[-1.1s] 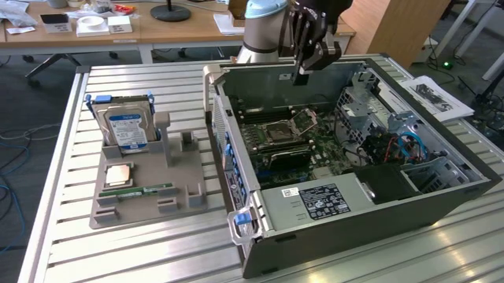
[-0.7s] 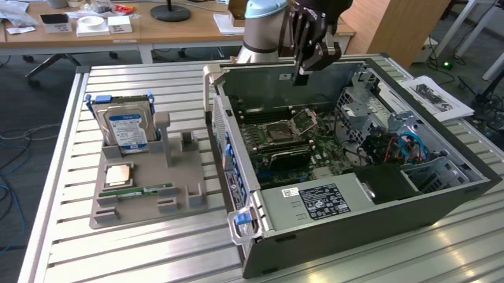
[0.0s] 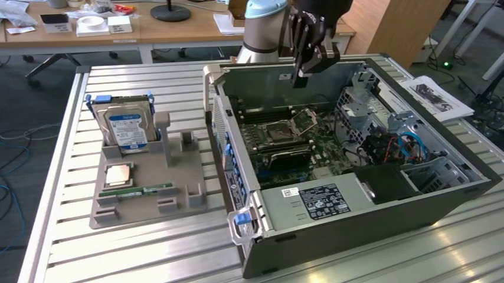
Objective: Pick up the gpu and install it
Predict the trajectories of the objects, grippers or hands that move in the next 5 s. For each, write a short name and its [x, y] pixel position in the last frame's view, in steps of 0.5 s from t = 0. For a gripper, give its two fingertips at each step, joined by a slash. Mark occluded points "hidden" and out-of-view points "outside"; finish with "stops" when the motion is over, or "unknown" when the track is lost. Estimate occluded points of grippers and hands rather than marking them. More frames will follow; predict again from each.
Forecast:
black robot gripper: [299, 86]/[296, 83] [299, 89]/[296, 86] [298, 92]/[295, 89] [297, 95]/[294, 92] [296, 97]/[293, 94] [295, 100]/[293, 97] [295, 102]/[292, 99] [294, 104]/[292, 100] stops

